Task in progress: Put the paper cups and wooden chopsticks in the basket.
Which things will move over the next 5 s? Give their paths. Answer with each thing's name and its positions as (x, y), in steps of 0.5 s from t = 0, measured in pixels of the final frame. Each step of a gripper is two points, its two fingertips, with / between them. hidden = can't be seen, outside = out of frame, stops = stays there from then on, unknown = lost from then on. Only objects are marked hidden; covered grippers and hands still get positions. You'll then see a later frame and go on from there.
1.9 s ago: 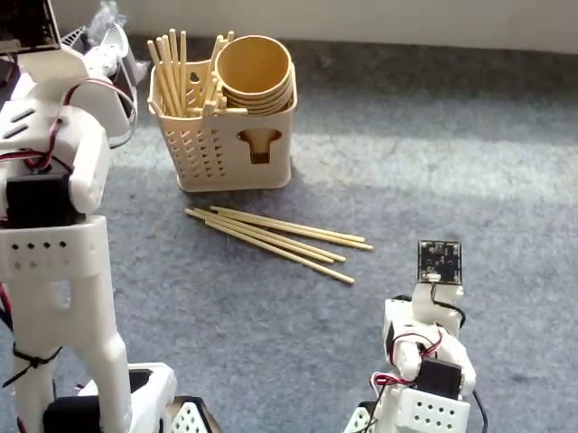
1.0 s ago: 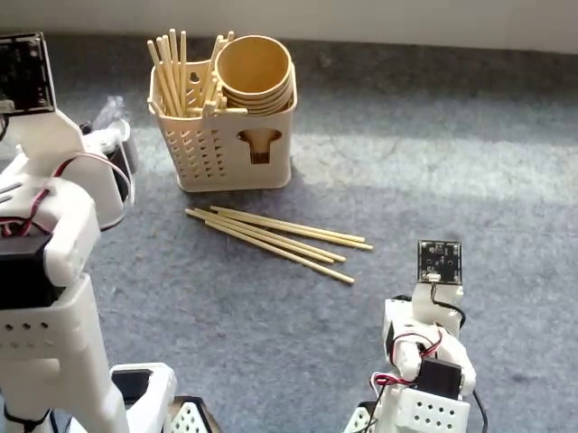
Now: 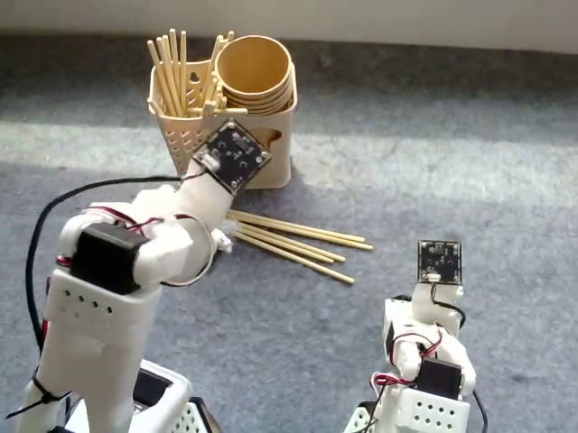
left gripper: (204, 233)/(219, 240) (211, 238)/(229, 249) (218, 243)/(238, 258) (224, 246)/(244, 262) (234, 247)/(250, 263) (236, 249)/(252, 265) (236, 250)/(252, 266) (235, 249)/(251, 266) (235, 248)/(251, 264) (238, 245)/(255, 261) (242, 247)/(257, 262)

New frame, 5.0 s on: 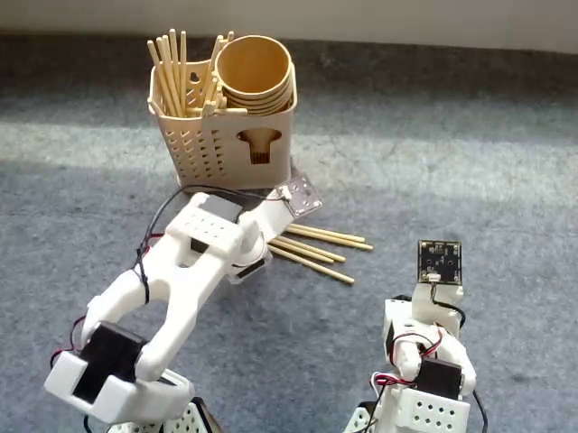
left gripper: (242, 247)/(257, 262) (241, 248)/(256, 264) (238, 254)/(252, 269) (235, 258)/(250, 273) (235, 252)/(251, 268) (236, 247)/(253, 263) (238, 245)/(254, 262) (242, 245)/(254, 262) (246, 245)/(257, 263) (250, 246)/(262, 264) (256, 247)/(267, 265)

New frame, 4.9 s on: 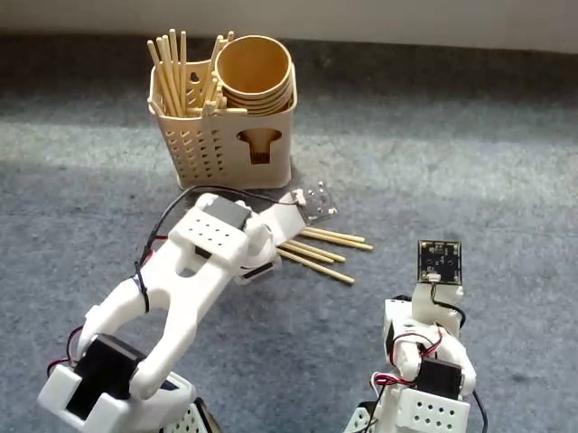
wooden chopstick: (279, 252) (279, 252) (279, 252) (279, 252) (279, 252) (279, 251) (278, 247) (269, 257) hidden (266, 231) (258, 219)
left gripper: (254, 247)/(266, 265) (263, 247)/(272, 266) (271, 247)/(279, 266) (280, 246)/(285, 266) (279, 240)/(287, 261) (278, 236)/(288, 255) (280, 240)/(284, 250) (273, 251)/(276, 258) (270, 244)/(275, 250) (264, 230)/(270, 236) (254, 217)/(260, 223)

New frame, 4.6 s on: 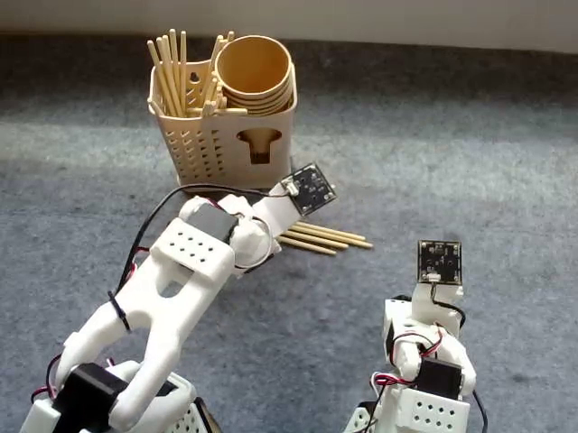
wooden chopstick: (266, 231) (256, 216) (247, 202) (238, 188) (193, 123) (159, 70) (163, 60) (170, 69) (176, 93) stops
left gripper: (263, 227)/(268, 234) (252, 215)/(258, 220) (242, 202)/(248, 207) (231, 189)/(238, 194) (190, 129)/(199, 130) (158, 77)/(168, 75) (161, 63)/(170, 60) (165, 59)/(178, 56) (165, 72)/(181, 69) (150, 104)/(160, 102) (139, 155)/(148, 154)

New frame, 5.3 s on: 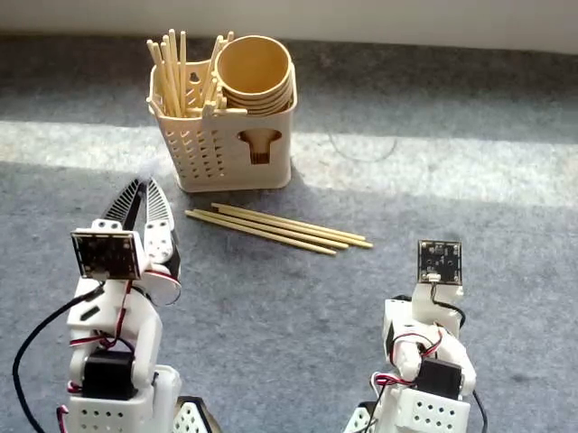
left gripper: (142, 177)/(151, 176) (137, 198)/(145, 198) (135, 227)/(143, 227) (138, 252)/(145, 252) (126, 254)/(133, 254) (106, 257)/(113, 257) (101, 258)/(108, 257) (95, 260)/(102, 258) stops
right gripper: (409, 302)/(416, 303) (409, 302)/(416, 303) (409, 302)/(416, 303) (410, 302)/(417, 303) (419, 294)/(427, 295) (415, 263)/(423, 263) (379, 255)/(386, 253) (314, 262)/(322, 255) (271, 254)/(282, 241) (255, 244)/(267, 226) (252, 244)/(263, 225)

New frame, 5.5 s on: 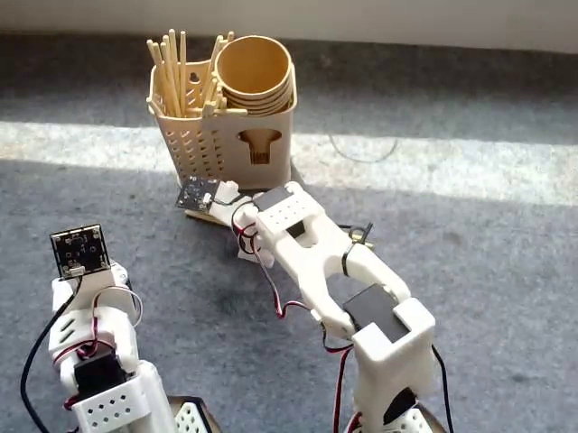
wooden chopstick: (261, 233) (261, 233) (261, 233) (259, 236) (256, 242) (259, 249) (269, 264) (252, 225) (216, 154) (188, 87) (186, 65)
right gripper: (257, 246)/(266, 226) (258, 242)/(267, 226) (258, 239)/(266, 226) (257, 240)/(262, 230) (256, 246)/(259, 238) (258, 252)/(261, 246) (266, 267)/(269, 261) (250, 229)/(256, 224) (218, 168)/(226, 165) (188, 101)/(199, 98) (180, 69)/(191, 67)

